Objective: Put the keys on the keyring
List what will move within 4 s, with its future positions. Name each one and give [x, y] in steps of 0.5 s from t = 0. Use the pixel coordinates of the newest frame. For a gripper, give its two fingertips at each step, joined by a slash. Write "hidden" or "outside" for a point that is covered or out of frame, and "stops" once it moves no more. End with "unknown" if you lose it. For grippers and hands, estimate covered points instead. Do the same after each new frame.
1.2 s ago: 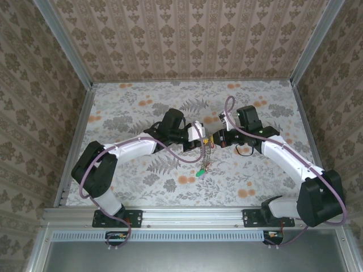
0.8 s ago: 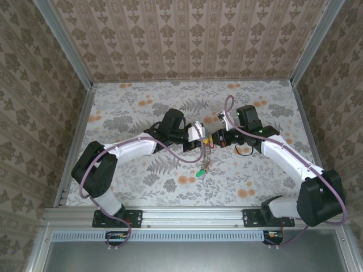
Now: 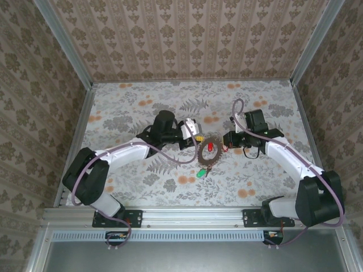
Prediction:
large metal keyring with tagged keys: [210, 152] [209, 156] [201, 158] stops
robot's left gripper: [201, 132]/[203, 138] [180, 118]/[184, 123] [165, 111]/[172, 115] [160, 113]/[168, 118] [152, 114]/[162, 120] [121, 122]/[142, 126] [107, 128]/[129, 128] [113, 132]/[133, 134] [113, 131]/[133, 133]
robot's right gripper: [223, 140]/[223, 140] [226, 148]/[226, 148] [213, 152]/[214, 152] [218, 152]/[220, 152] [229, 144]/[236, 144] [247, 130]/[268, 130] [242, 127]/[261, 126] stops

